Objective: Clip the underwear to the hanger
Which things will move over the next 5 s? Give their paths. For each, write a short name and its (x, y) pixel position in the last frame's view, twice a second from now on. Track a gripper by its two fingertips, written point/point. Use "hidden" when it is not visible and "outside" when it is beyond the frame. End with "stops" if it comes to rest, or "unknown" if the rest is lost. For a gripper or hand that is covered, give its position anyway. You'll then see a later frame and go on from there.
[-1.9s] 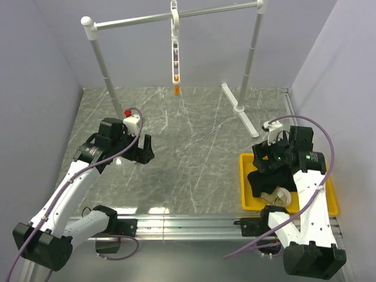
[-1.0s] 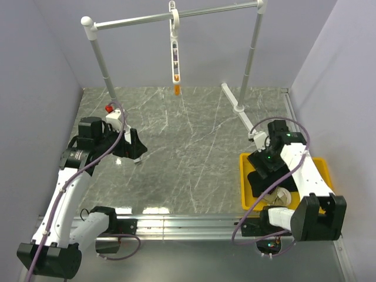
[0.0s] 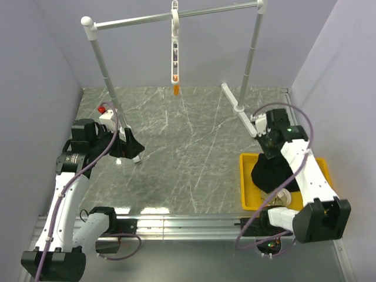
black underwear: (275, 173) (248, 154) (217, 154) (184, 173) (183, 174) (183, 174) (184, 173) (189, 164) (190, 166) (191, 166) (188, 159)
robot's left gripper: (127, 144)/(144, 147) (130, 144)/(141, 143) (133, 141)/(143, 140) (133, 143)/(143, 139) (134, 154)/(144, 148) (133, 155)/(143, 149) (133, 154)/(143, 147) (138, 149)/(149, 151) (147, 162)/(156, 168) (155, 168)/(158, 170) (149, 151)/(149, 151)
robot's right gripper: (269, 154)/(269, 154) (250, 131)/(250, 131) (209, 130)/(209, 130) (185, 173)/(190, 161) (189, 156)/(195, 149) (182, 150)/(189, 143) (188, 146)/(188, 146) (196, 136)/(196, 136) (198, 144)/(198, 144) (200, 145)/(200, 145) (214, 134)/(214, 134)

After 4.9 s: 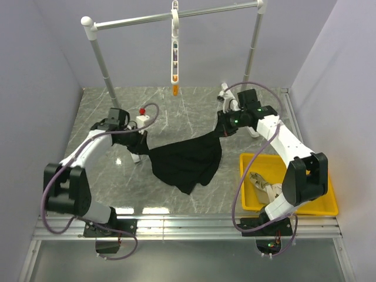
black underwear: (188, 160) (189, 149) (186, 132) (182, 136) (180, 156) stops
robot's left gripper: (150, 153)/(150, 153) (144, 144)/(144, 144) (140, 119)/(140, 119) (138, 166)/(141, 179) (139, 160)/(143, 170) (146, 160)/(152, 167) (150, 162)/(155, 171) (155, 130)/(164, 145) (148, 90)/(164, 99) (161, 85)/(175, 91) (164, 89)/(179, 97)
robot's right gripper: (213, 136)/(213, 136) (221, 128)/(221, 128) (218, 106)/(218, 106) (215, 164)/(219, 157) (218, 159)/(223, 155) (214, 168)/(216, 166) (215, 160)/(218, 158) (213, 131)/(221, 126) (210, 105)/(218, 101) (206, 94)/(213, 90) (191, 84)/(198, 80)

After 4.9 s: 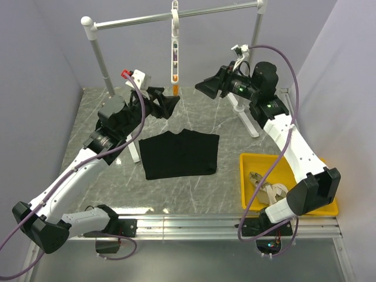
robot's left gripper: (164, 89)/(179, 96) (166, 89)/(180, 97) (168, 89)/(180, 96) (170, 91)/(180, 97) (171, 93)/(179, 98) (169, 95)/(179, 101) (143, 107)/(156, 121) (145, 162)/(141, 180) (150, 168)/(143, 182) (153, 169)/(150, 173) (167, 179)/(167, 179)
robot's right gripper: (195, 85)/(203, 81) (177, 90)/(184, 84) (170, 90)/(177, 84) (169, 89)/(175, 83) (169, 86)/(173, 82) (169, 85)/(170, 84) stops

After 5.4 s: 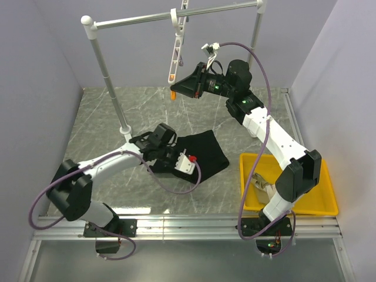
black underwear: (190, 157) (190, 159) (190, 159) (190, 159) (189, 156) (185, 153) (174, 155) (163, 157) (150, 177) (160, 188) (163, 187)
robot's left gripper: (185, 163)/(185, 163) (188, 165)/(187, 172) (185, 165)/(183, 185) (185, 172)/(183, 181) (184, 161)/(184, 161) (180, 139)/(180, 139) (180, 126)/(180, 126) (159, 137)/(159, 137) (145, 153)/(145, 153) (172, 168)/(172, 168) (177, 163)/(179, 172)

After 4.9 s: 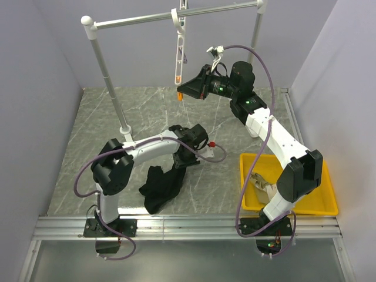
black underwear: (163, 187) (163, 187) (162, 187) (162, 188) (171, 186) (195, 179) (207, 179) (207, 179) (197, 186) (184, 188) (168, 188)
robot's left gripper: (177, 161)/(179, 168) (174, 159)/(177, 172) (166, 159)/(170, 168) (163, 192)/(163, 205) (168, 202)/(169, 206) (203, 172)/(204, 174) (184, 165)/(190, 175) (205, 172)/(209, 185) (193, 188)/(193, 188) (158, 176)/(158, 176) (134, 184)/(132, 186)

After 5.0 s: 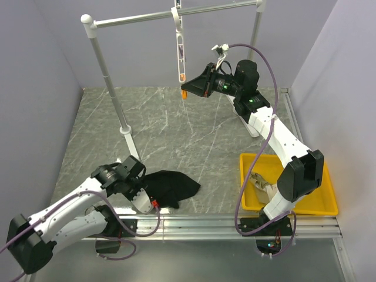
black underwear: (166, 188) (167, 188) (167, 188) (166, 190) (168, 177) (180, 147) (175, 136) (175, 128) (175, 127) (174, 125) (172, 123)
robot's left gripper: (135, 182)/(132, 185) (171, 149)/(169, 166) (185, 166)/(182, 183) (185, 187)/(184, 190) (183, 164)/(183, 164) (182, 129)/(182, 129) (179, 118)/(179, 118) (176, 109)/(176, 109) (175, 105)/(175, 105) (174, 102)/(174, 102) (172, 99)/(172, 99)

